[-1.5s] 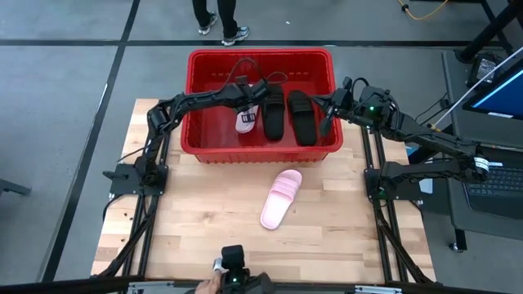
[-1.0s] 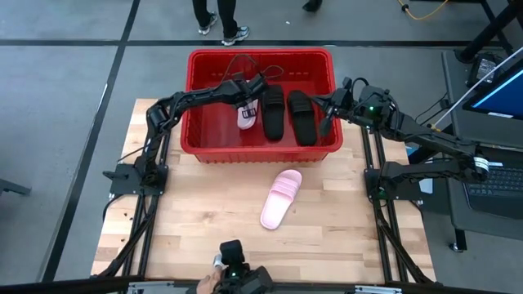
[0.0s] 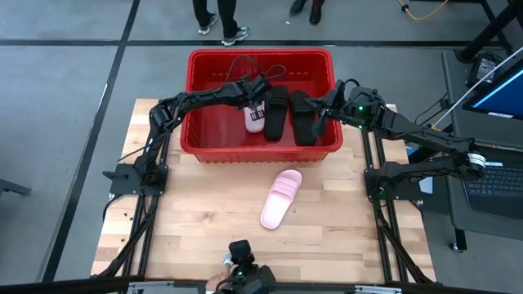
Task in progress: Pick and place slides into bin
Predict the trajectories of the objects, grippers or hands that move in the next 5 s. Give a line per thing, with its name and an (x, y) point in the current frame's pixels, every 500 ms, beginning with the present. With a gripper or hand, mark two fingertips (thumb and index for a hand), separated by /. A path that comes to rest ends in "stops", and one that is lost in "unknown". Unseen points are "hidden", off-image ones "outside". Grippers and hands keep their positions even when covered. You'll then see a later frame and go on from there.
left gripper: (251, 103)/(253, 106) (251, 104)/(253, 107) (251, 104)/(253, 108) (250, 104)/(253, 108) (247, 100)/(252, 108) (249, 99)/(255, 110) (253, 98)/(259, 112) (255, 98)/(261, 113) (254, 109)/(258, 122) (248, 133)/(249, 139) (238, 151)/(238, 153)
right gripper: (304, 99)/(304, 101) (304, 99)/(304, 101) (304, 99)/(304, 101) (304, 99)/(304, 101) (304, 99)/(304, 101) (304, 99)/(304, 101) (304, 99)/(304, 102) (303, 103)/(303, 105) (299, 116)/(299, 118) (294, 139)/(294, 142) (290, 161)/(290, 165)

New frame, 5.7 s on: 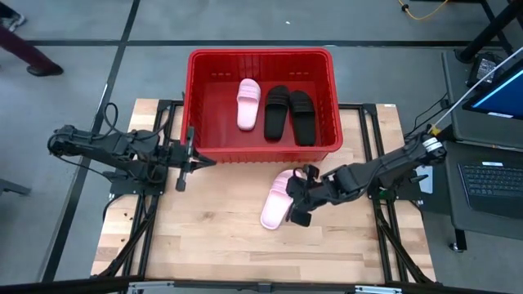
pink slide sandal: (280, 198) (280, 198) (280, 198) (280, 198) (279, 198) (278, 196) (274, 201) (268, 206) (267, 198) (264, 186) (266, 156)
left gripper: (216, 162)/(216, 164) (216, 165)/(216, 167) (216, 165)/(216, 168) (216, 166)/(216, 168) (216, 166)/(216, 168) (216, 166)/(216, 168) (216, 166)/(216, 168) (216, 165)/(216, 167) (219, 163)/(219, 168) (228, 160)/(227, 170) (238, 151)/(239, 163)
right gripper: (288, 187)/(287, 198) (290, 187)/(285, 201) (291, 191)/(285, 204) (292, 193)/(286, 205) (290, 192)/(286, 201) (287, 189)/(284, 196) (282, 192)/(281, 195) (274, 193)/(273, 196) (271, 184)/(270, 187) (270, 173)/(269, 176) (275, 145)/(273, 148)

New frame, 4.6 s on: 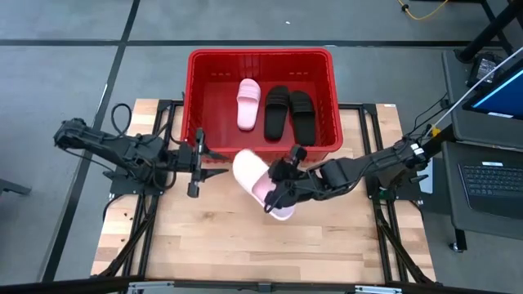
pink slide sandal: (263, 184) (266, 149) (266, 136) (265, 130) (263, 127) (262, 127) (260, 127) (251, 116) (239, 105) (233, 101) (228, 96)
left gripper: (230, 159)/(229, 170) (240, 149)/(242, 162) (250, 138)/(254, 151) (253, 128)/(258, 139) (251, 118)/(256, 129) (252, 119)/(254, 126) (251, 119)/(252, 123) (244, 109)/(244, 112) (231, 98)/(232, 101) (226, 93)/(227, 96) (221, 88)/(222, 91)
right gripper: (270, 171)/(269, 174) (276, 139)/(275, 142) (275, 129)/(273, 132) (274, 125)/(272, 129) (273, 125)/(271, 129) (273, 125)/(271, 128) (276, 121)/(269, 130) (280, 120)/(268, 132) (284, 120)/(274, 133) (286, 117)/(279, 128) (289, 114)/(284, 123)

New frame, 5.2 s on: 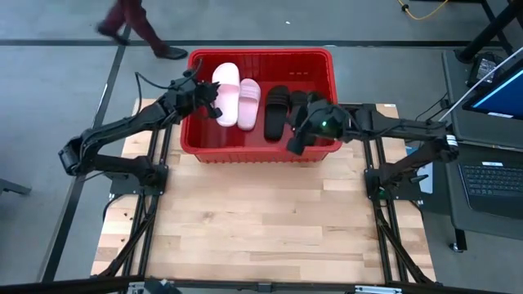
pink slide sandal: (226, 94) (229, 100) (225, 96) (225, 98) (225, 101) (223, 105) (222, 105) (221, 106) stops
left gripper: (219, 86)/(220, 89) (224, 92)/(225, 96) (221, 88)/(221, 91) (222, 91)/(223, 94) (223, 94)/(224, 97) (222, 97)/(223, 101) (222, 98)/(223, 101) (222, 98)/(223, 103) (222, 95)/(223, 106) (222, 94)/(225, 106) (223, 87)/(227, 100)
hand on the left: outside (170, 291)/(172, 281) (166, 283)/(168, 272) (167, 280)/(170, 268) (169, 277)/(173, 264) (169, 278)/(173, 264) (168, 277)/(172, 262) (168, 277)/(172, 262) (169, 277)/(171, 262) (169, 278)/(172, 264) outside

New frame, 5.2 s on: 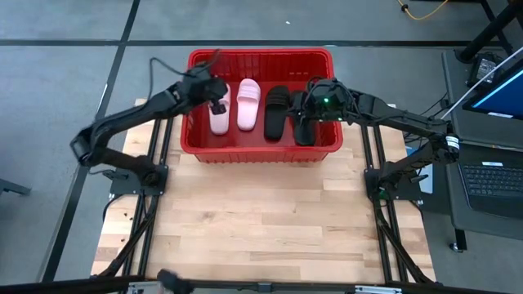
left gripper: (224, 85)/(227, 97) (211, 96)/(208, 101) (197, 117)/(196, 121) (192, 129)/(191, 132) (194, 134)/(194, 137) (198, 137)/(197, 140) stops
right gripper: (284, 111)/(284, 114) (279, 120)/(279, 123) (268, 135)/(268, 138) (262, 143)/(262, 146) (273, 145)/(273, 147) (299, 146)/(299, 148) (314, 154)/(314, 156) (320, 165)/(320, 167) (327, 176)/(327, 178) stops

